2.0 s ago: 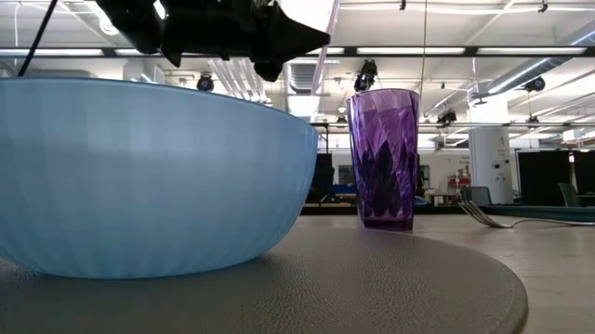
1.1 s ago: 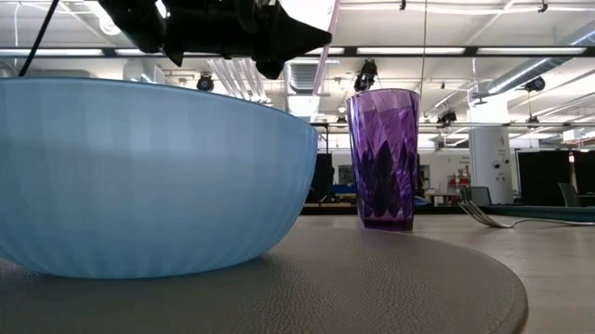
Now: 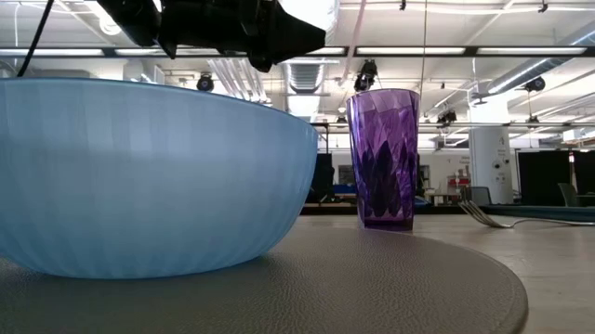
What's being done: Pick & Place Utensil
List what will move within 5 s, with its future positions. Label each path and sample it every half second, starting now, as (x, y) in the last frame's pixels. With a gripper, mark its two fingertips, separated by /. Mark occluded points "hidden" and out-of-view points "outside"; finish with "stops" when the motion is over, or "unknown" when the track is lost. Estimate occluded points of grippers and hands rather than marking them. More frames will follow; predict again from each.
pink straw: (364, 0) (394, 0) (408, 17) (398, 58) (398, 90) (403, 115) (407, 125) (406, 124) (403, 126) (399, 127) (398, 128)
robot's left gripper: (318, 42)/(319, 35) (300, 37)/(300, 29) (274, 31)/(272, 23) (263, 25)/(260, 16) stops
robot's right gripper: outside outside outside outside (397, 30)/(397, 30) (400, 58)/(400, 58) (403, 67)/(403, 67) (402, 63)/(403, 66) (404, 51)/(406, 64) (424, 44)/(424, 62) (450, 28)/(445, 52)

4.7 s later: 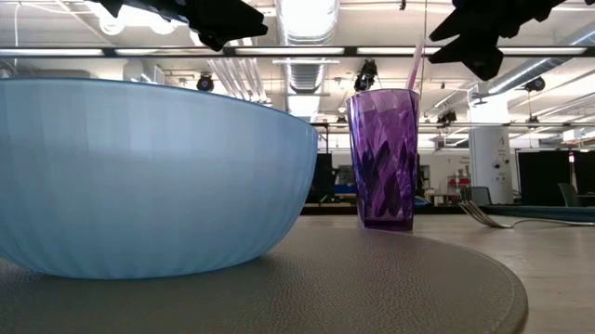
robot's right gripper: (430, 41)/(430, 60) (461, 9)/(453, 35) outside (588, 15)/(583, 48) outside outside outside outside outside outside outside

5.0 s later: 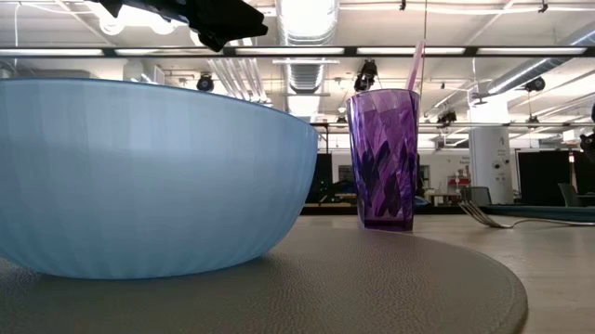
robot's left gripper: (262, 27)/(259, 18) (262, 27)/(259, 18) (262, 28)/(259, 18) (262, 28)/(260, 17) (262, 26)/(259, 15) (262, 25)/(258, 12) (261, 30)/(256, 16) outside outside outside outside

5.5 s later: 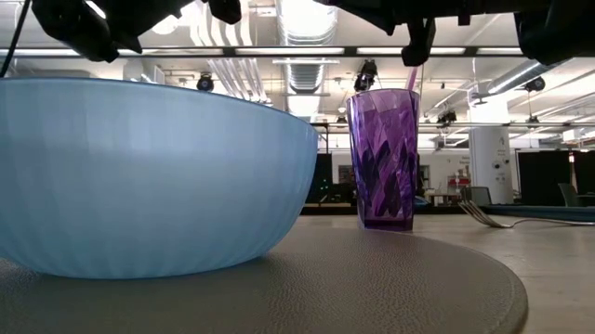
purple spoon with teal handle: hidden (314, 0) (312, 0) (311, 0) (298, 5) (272, 27) (245, 42) (218, 50) (194, 70) (195, 92) (191, 114)
robot's left gripper: outside outside outside outside outside outside (240, 17)/(240, 17) (225, 23)/(225, 23) (205, 49)/(205, 49) (207, 75)/(207, 75) (207, 94)/(207, 94)
robot's right gripper: outside (334, 2)/(334, 2) (333, 6)/(333, 6) (332, 3)/(334, 7) outside outside outside outside outside outside outside

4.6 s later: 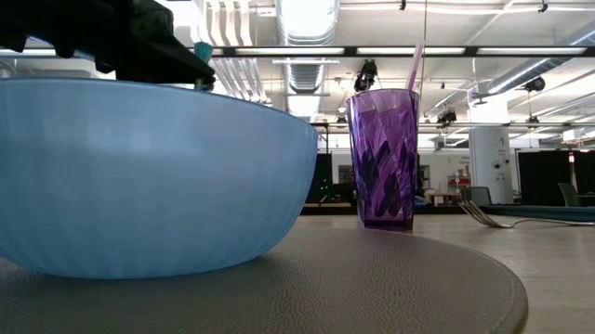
purple spoon with teal handle: (196, 96) (190, 118) (186, 132) hidden hidden hidden hidden hidden hidden hidden hidden
robot's left gripper: (210, 73)/(210, 73) (206, 101)/(206, 101) (206, 123)/(206, 123) (199, 134)/(200, 129) (199, 137)/(199, 127) (195, 146)/(196, 129) (191, 126)/(191, 109) (188, 83)/(186, 64) (196, 39)/(193, 21) stops

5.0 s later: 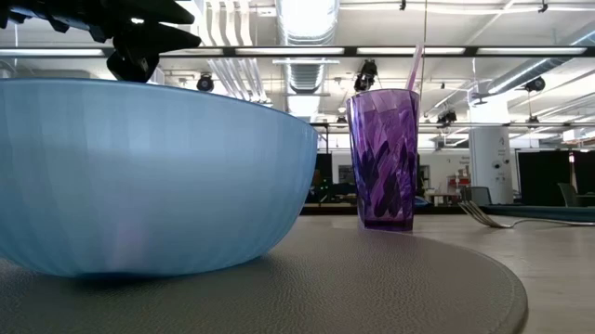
robot's right gripper: outside outside outside outside (529, 31)/(510, 43) (551, 111)/(532, 116) (540, 152)/(521, 154) (552, 174)/(531, 175) (538, 177)/(523, 177) stops

